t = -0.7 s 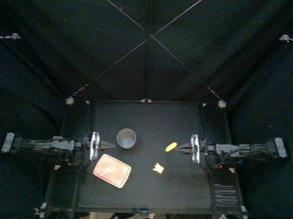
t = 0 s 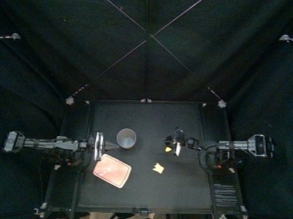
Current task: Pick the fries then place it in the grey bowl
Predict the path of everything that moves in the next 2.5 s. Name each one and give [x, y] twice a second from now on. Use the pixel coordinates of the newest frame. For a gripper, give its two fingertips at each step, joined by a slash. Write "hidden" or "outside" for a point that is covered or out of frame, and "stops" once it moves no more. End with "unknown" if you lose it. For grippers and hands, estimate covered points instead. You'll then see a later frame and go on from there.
right gripper: [163, 139]/[163, 144] [161, 138]/[160, 148] [167, 144]/[161, 154] [164, 153]/[157, 164] [163, 159]/[154, 169] [162, 162]/[153, 172]

